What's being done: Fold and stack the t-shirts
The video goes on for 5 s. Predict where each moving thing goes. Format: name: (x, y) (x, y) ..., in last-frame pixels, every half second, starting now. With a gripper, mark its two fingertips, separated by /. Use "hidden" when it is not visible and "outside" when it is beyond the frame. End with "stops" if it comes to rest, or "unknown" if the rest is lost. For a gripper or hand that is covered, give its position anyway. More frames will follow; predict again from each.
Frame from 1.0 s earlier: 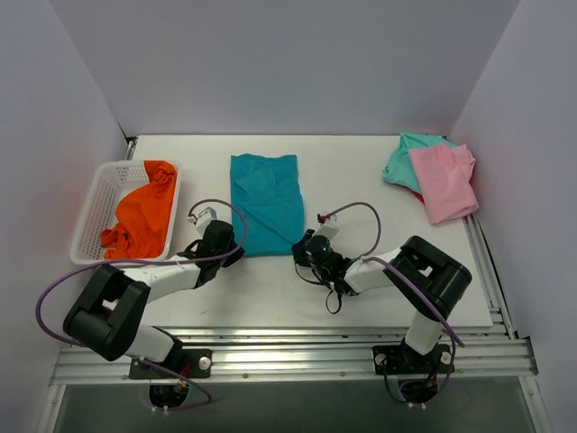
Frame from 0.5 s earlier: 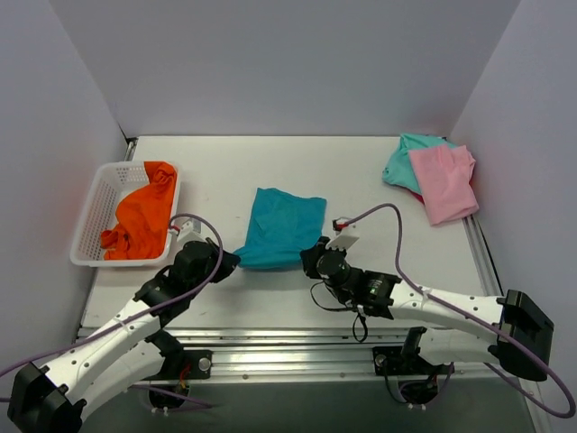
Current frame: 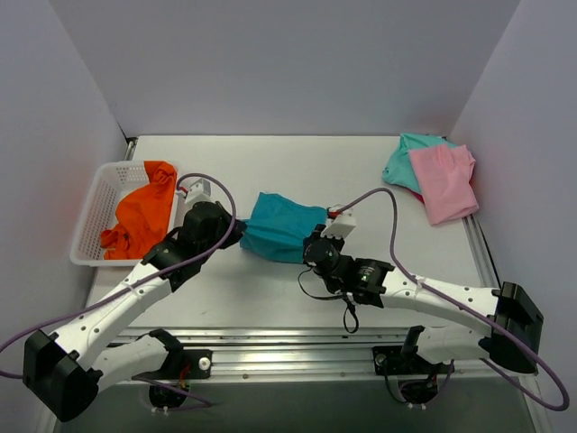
teal t-shirt: (283, 229) (283, 228) (285, 221) (285, 221) (283, 221) (286, 208) (315, 161) (354, 154) (381, 155) (409, 150) (423, 152)
robot's left gripper: (244, 224)/(244, 224) (257, 198)/(257, 198) (242, 148)/(263, 134) (229, 172)/(251, 160) (232, 181)/(254, 168) (228, 186)/(248, 172) (228, 200)/(247, 186) (230, 198)/(248, 184) (232, 197)/(250, 183) (234, 201)/(252, 188) (239, 202)/(257, 189)
robot's right gripper: (307, 241)/(307, 241) (320, 218)/(321, 219) (345, 159)/(370, 174) (321, 215)/(346, 225) (306, 212)/(328, 223) (303, 217)/(303, 217) (320, 138)/(320, 138) (372, 131)/(372, 131) (403, 137)/(403, 137) (435, 131)/(435, 131) (458, 162)/(458, 162)

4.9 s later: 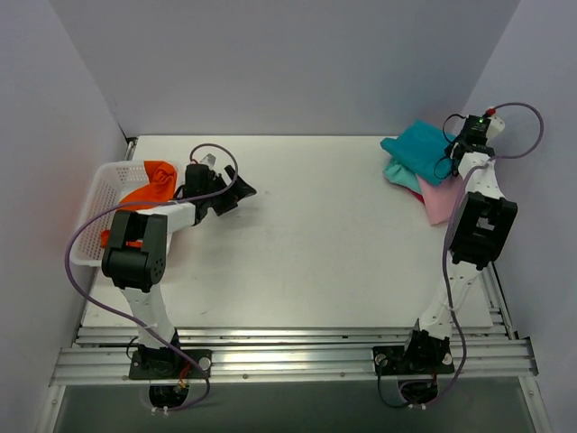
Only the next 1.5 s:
robot's left gripper: (238, 204)/(255, 191) (241, 202)/(259, 190) (237, 198)/(256, 186) (209, 189)/(233, 176)
robot's right gripper: (453, 153)/(453, 153) (452, 154)/(470, 174) (449, 148)/(470, 171) (376, 184)/(403, 200)

